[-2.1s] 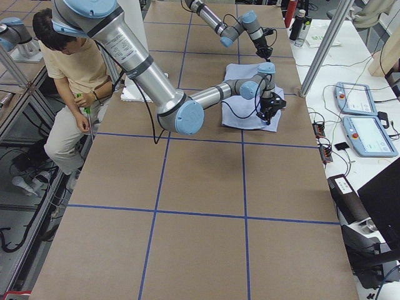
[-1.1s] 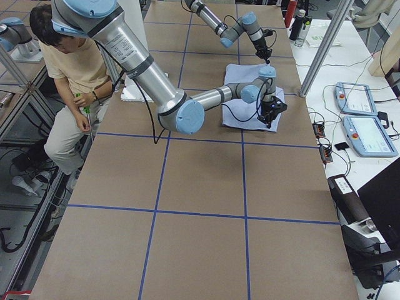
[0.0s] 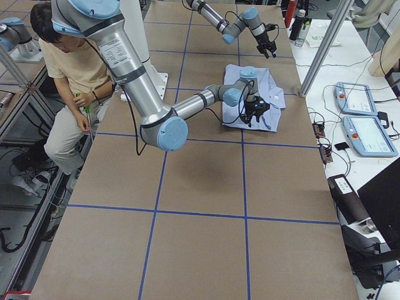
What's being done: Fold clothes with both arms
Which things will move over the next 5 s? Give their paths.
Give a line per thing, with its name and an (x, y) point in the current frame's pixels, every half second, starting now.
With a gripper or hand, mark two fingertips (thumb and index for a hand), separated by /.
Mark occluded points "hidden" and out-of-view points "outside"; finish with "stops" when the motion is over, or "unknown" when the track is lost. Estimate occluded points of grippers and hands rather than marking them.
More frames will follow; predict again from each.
light blue shirt: (251, 97) (251, 97) (251, 97) (251, 97) (238, 100) (225, 102) (211, 105) (204, 106) stops
robot's left gripper: (268, 58)/(275, 57) (268, 57)/(274, 56) (267, 57)/(274, 56) (267, 57)/(273, 56) (266, 56)/(273, 55) (267, 54)/(272, 53) (261, 55)/(267, 54) (248, 55)/(254, 54) (227, 62)/(233, 61) (216, 70)/(221, 71) (212, 72)/(217, 74)
robot's right gripper: (257, 122)/(250, 127) (232, 119)/(224, 124) (227, 121)/(219, 126) (224, 122)/(221, 124) (223, 122)/(223, 122) (205, 113)/(205, 113) (167, 100)/(167, 100) (154, 95)/(150, 97) (188, 83)/(175, 88) (209, 86)/(197, 94) (212, 88)/(200, 96)

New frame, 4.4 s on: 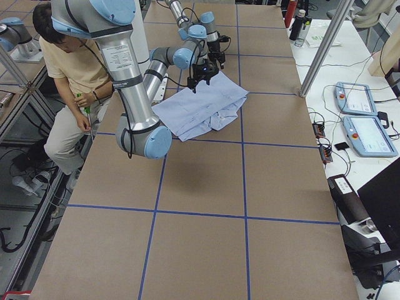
light blue shirt: (202, 106) (203, 107) (203, 107) (203, 107) (214, 101) (224, 93) (229, 90) stops
robot's left gripper: (217, 69)/(223, 70) (213, 72)/(218, 73) (212, 74)/(216, 75) (216, 74)/(218, 75) (234, 66)/(234, 66) (257, 67)/(257, 67) (267, 69)/(267, 69) (268, 53)/(273, 54) (256, 41)/(261, 41) (253, 40)/(258, 40) (253, 40)/(258, 40)
robot's right gripper: (207, 85)/(195, 93) (212, 88)/(200, 96) (212, 89)/(200, 97) (212, 90)/(200, 97) (212, 90)/(200, 98) (213, 90)/(201, 98) (217, 88)/(206, 96) (211, 83)/(201, 92) (197, 86)/(191, 94) (190, 91)/(192, 95) (189, 94)/(191, 96)

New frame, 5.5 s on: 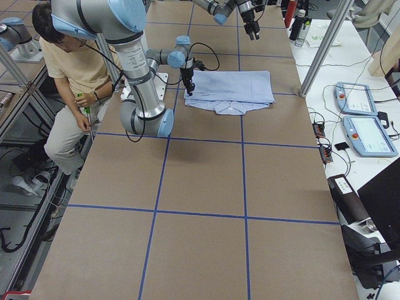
robot's right gripper: (189, 94)/(191, 96) (188, 96)/(189, 97) (187, 96)/(188, 98) (187, 98)/(188, 98) (183, 101)/(183, 101) (180, 102)/(182, 105) (184, 100)/(187, 107) (188, 104)/(191, 110) (190, 109)/(194, 116) (193, 109)/(197, 116) (200, 102)/(204, 109)

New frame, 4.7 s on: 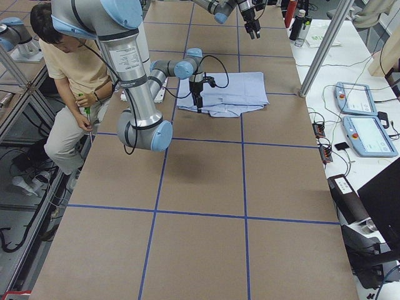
robot's left gripper: (253, 40)/(258, 39) (253, 39)/(258, 38) (253, 39)/(258, 39) (253, 39)/(258, 39) (253, 39)/(258, 38) (252, 37)/(257, 36) (252, 35)/(256, 33) stops
robot's right gripper: (195, 106)/(199, 113) (202, 102)/(206, 110) (209, 108)/(214, 115) (215, 115)/(220, 123) (214, 118)/(219, 126) (216, 111)/(218, 120) (225, 114)/(227, 123) (235, 114)/(237, 124) (229, 106)/(227, 117) (214, 97)/(204, 107) (201, 103)/(189, 110)

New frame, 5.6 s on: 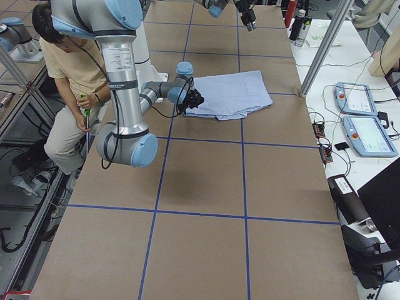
light blue shirt: (226, 95) (226, 95) (226, 95) (225, 95) (222, 96) (219, 96) stops
hand on the left: (88, 127)/(86, 132) (88, 127)/(85, 132) (88, 127)/(85, 132) (88, 127)/(85, 133) (88, 128)/(85, 134) (88, 129)/(84, 136) (90, 132)/(87, 138) (91, 140)/(88, 146) (91, 146)/(88, 153) stops
robot's left gripper: (251, 32)/(255, 29) (251, 31)/(255, 29) (251, 31)/(255, 28) (250, 30)/(254, 28) (250, 30)/(254, 28) (236, 35)/(241, 32) (206, 52)/(212, 50) (187, 64)/(193, 64) (177, 71)/(182, 72) (175, 76)/(179, 77) (176, 77)/(179, 78)
robot's right gripper: (196, 108)/(185, 114) (192, 111)/(182, 116) (190, 112)/(184, 116) (188, 112)/(187, 113) (185, 109)/(185, 109) (177, 103)/(177, 104) (173, 102)/(173, 102) stops

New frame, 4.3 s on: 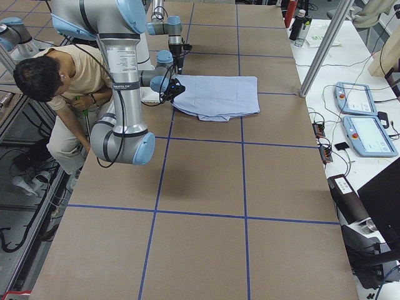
light blue shirt: (216, 97) (216, 97) (216, 97) (216, 97) (221, 96) (225, 96) (228, 96) (232, 96) (235, 96) (238, 97) (241, 99)
green-handled stick: (86, 122) (86, 122) (86, 122) (86, 123) (85, 119) (83, 114) (83, 115) (83, 116) (82, 116) (79, 119) (76, 122)
hand on the left: (91, 149)/(88, 155) (91, 149)/(88, 155) (91, 150)/(88, 156) (91, 150)/(88, 156) (93, 145)/(89, 151) (94, 139)/(91, 146) (94, 140)/(91, 146) (94, 140)/(91, 146) (94, 140)/(90, 146) (89, 140)/(87, 146) (85, 139)/(83, 146)
hand on the right: (72, 103)/(75, 107) (72, 103)/(74, 108) (71, 104)/(73, 108) (74, 104)/(76, 109) (70, 98)/(72, 103) (65, 91)/(68, 97) (65, 93)/(68, 98) (66, 94)/(69, 100) (66, 95)/(69, 101) (62, 91)/(64, 98) (59, 88)/(59, 95)
robot's left gripper: (175, 74)/(180, 75) (175, 77)/(179, 78) (177, 78)/(178, 78) (177, 77)/(177, 77) (184, 68)/(185, 68) (204, 57)/(204, 57) (220, 56)/(220, 56) (232, 60)/(232, 60) (239, 64)/(239, 64) (244, 67)/(244, 67) (248, 70)/(248, 70)
robot's right gripper: (172, 102)/(172, 103) (172, 102)/(172, 102) (173, 102)/(172, 102) (174, 102)/(173, 102) (184, 95)/(184, 96) (201, 90)/(201, 90) (218, 91)/(217, 91) (229, 95)/(229, 96) (241, 99)/(240, 100) (249, 105)/(248, 105) (252, 104)/(251, 104)

